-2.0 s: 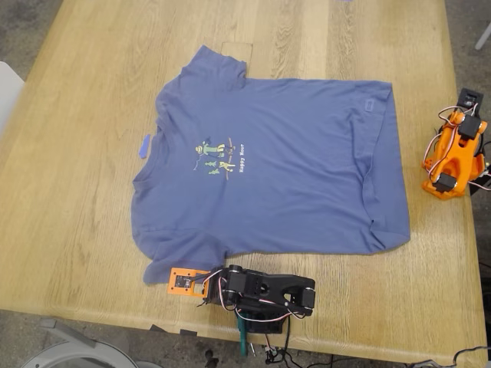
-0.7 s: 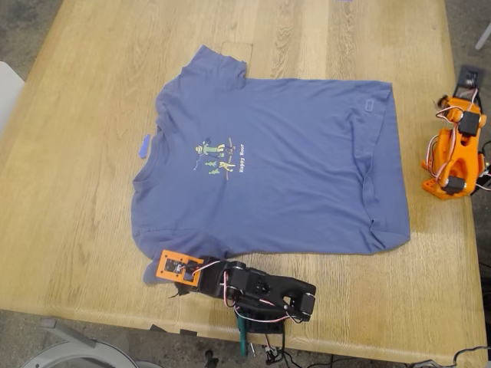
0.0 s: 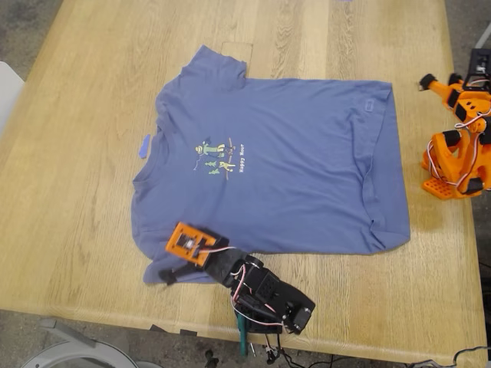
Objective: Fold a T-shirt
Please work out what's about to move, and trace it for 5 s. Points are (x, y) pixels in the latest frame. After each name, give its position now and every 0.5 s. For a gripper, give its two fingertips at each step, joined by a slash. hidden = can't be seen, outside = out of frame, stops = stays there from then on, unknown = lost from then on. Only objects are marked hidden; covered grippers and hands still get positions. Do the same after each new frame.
left gripper: (164, 277)/(184, 238) (163, 234)/(195, 187) (150, 227)/(177, 184) (140, 219)/(164, 179) (139, 210)/(168, 174) (142, 218)/(167, 181) (142, 215)/(167, 182) (146, 207)/(165, 183) (158, 198)/(167, 183) (164, 195)/(170, 184) (170, 191)/(174, 184)
right gripper: (423, 82)/(453, 78) (381, 101)/(394, 81) (347, 137)/(352, 114) (317, 167)/(316, 142) (310, 178)/(309, 153) (313, 190)/(312, 164) (306, 194)/(307, 169) (296, 200)/(298, 176) (290, 202)/(293, 180) (286, 201)/(288, 186) (282, 201)/(283, 192)

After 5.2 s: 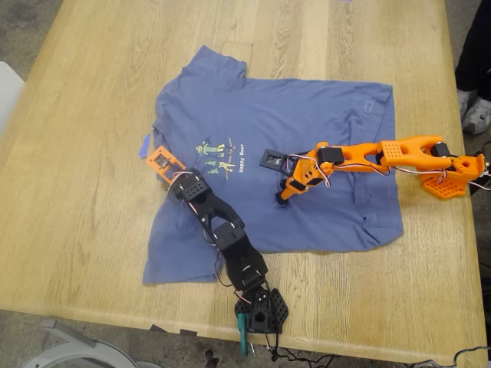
blue T-shirt: (267, 164) (268, 164) (269, 164) (277, 161) (284, 157) (293, 148) (301, 138) stops
left gripper: (172, 190)/(175, 184) (181, 189)/(184, 184) (187, 189)/(191, 183) (210, 178)/(215, 174) (233, 168)/(238, 165) (278, 159)/(284, 159) (331, 161)/(337, 163) (362, 178)/(368, 181) (360, 183)/(372, 192) (345, 181)/(379, 202) (339, 185)/(377, 209)
right gripper: (280, 201)/(281, 195) (279, 204)/(282, 189) (279, 206)/(282, 186) (280, 198)/(282, 184) (281, 189)/(281, 182) (291, 163)/(291, 158) (303, 133)/(302, 129) (305, 124)/(303, 120) stops

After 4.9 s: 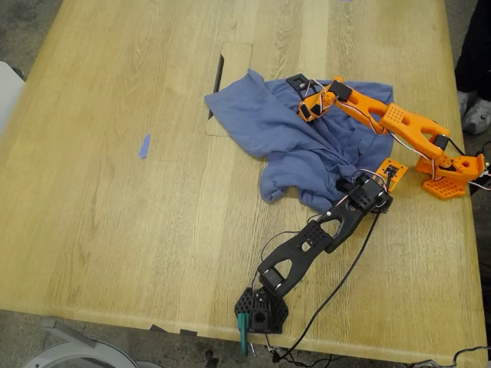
blue T-shirt: (302, 138) (302, 138) (301, 136) (301, 134) (300, 133) (300, 132) (300, 131) (298, 127) (299, 121) (306, 117) (310, 114)
left gripper: (340, 185)/(379, 209) (338, 184)/(372, 207) (336, 179)/(360, 196) (334, 174)/(348, 185) (331, 170)/(339, 177) (329, 169)/(336, 174) (327, 167)/(333, 172) (323, 157)/(329, 161) (318, 148)/(324, 150) (312, 139)/(318, 141) (299, 120)/(306, 122)
right gripper: (306, 121)/(304, 117) (306, 121)/(304, 117) (306, 121)/(304, 117) (306, 121)/(304, 117) (306, 120)/(304, 116) (306, 118)/(303, 114) (305, 116)/(302, 112) (310, 105)/(307, 101) (319, 91)/(318, 86) (333, 78)/(332, 72) (340, 57)/(340, 50)

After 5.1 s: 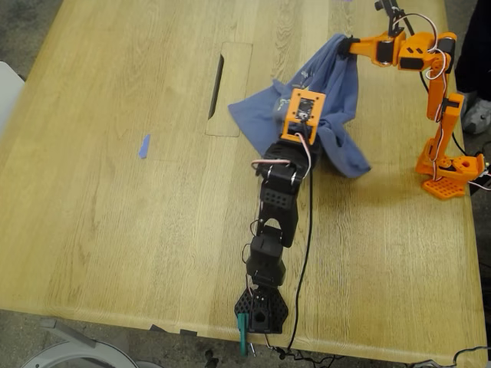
blue T-shirt: (310, 113) (315, 104) (326, 93) (344, 92) (375, 94) (406, 96) (400, 109) (369, 128) (343, 147) (328, 157) (314, 158)
left gripper: (295, 114)/(302, 116) (290, 98)/(297, 99) (289, 88)/(296, 89) (304, 89)/(312, 90) (339, 103)/(348, 107) (375, 118)/(383, 124) (373, 129)/(381, 134) (346, 136)/(353, 140) (315, 138)/(322, 141) (279, 151)/(285, 151) (251, 157)/(257, 156)
right gripper: (341, 50)/(341, 43) (352, 36)/(353, 29) (365, 21)/(369, 14) (384, 14)/(388, 7) (419, 10)/(422, 4) (453, 5)/(457, 1) (444, 23)/(447, 18) (404, 55)/(406, 48) (361, 81)/(363, 73) (332, 86)/(333, 79) (305, 85)/(305, 77)

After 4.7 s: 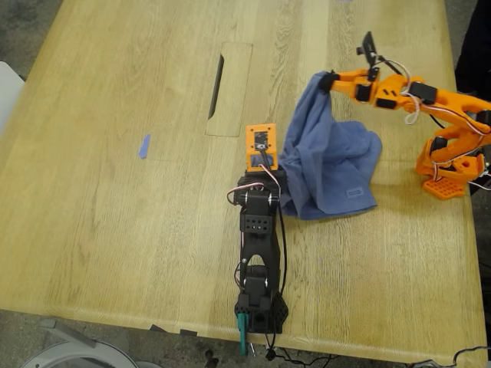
blue T-shirt: (322, 159) (308, 157) (294, 155) (280, 148) (273, 143) (280, 142) (292, 146) (304, 153) (312, 156) (320, 163) (325, 182)
left gripper: (265, 157)/(272, 157) (241, 156)/(248, 155) (217, 156)/(223, 154) (199, 154)/(205, 151) (192, 145)/(198, 142) (205, 139)/(211, 136) (230, 142)/(236, 141) (260, 160)/(266, 160) (294, 182)/(300, 183) (326, 206)/(331, 209) (326, 205)/(331, 209)
right gripper: (321, 86)/(322, 78) (293, 84)/(294, 77) (265, 82)/(266, 75) (257, 74)/(260, 68) (260, 68)/(262, 62) (275, 62)/(276, 56) (303, 67)/(303, 61) (337, 83)/(335, 77) (362, 98)/(359, 92) (377, 117)/(374, 110) (369, 128)/(367, 119)

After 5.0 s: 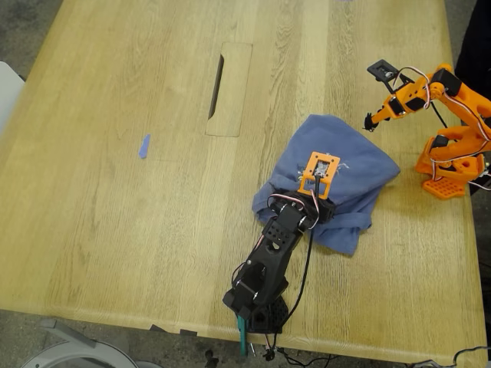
blue T-shirt: (325, 182) (325, 182) (324, 184) (323, 188) (323, 191) stops
left gripper: (326, 205)/(331, 209) (357, 219)/(360, 224) (372, 229)/(374, 235) (383, 242)/(384, 248) (357, 205)/(360, 210) (333, 174)/(338, 179) (315, 176)/(320, 180) (298, 185)/(303, 189) (292, 187)/(296, 191) (285, 189)/(289, 193) (278, 192)/(282, 195)
right gripper: (369, 128)/(367, 119) (364, 125)/(362, 118) (361, 126)/(360, 120) (360, 127)/(358, 120) (358, 132)/(356, 125) (346, 147)/(343, 142) (352, 154)/(349, 149) (364, 159)/(361, 154) (357, 161)/(354, 156) (350, 164)/(348, 159) (343, 166)/(341, 161)

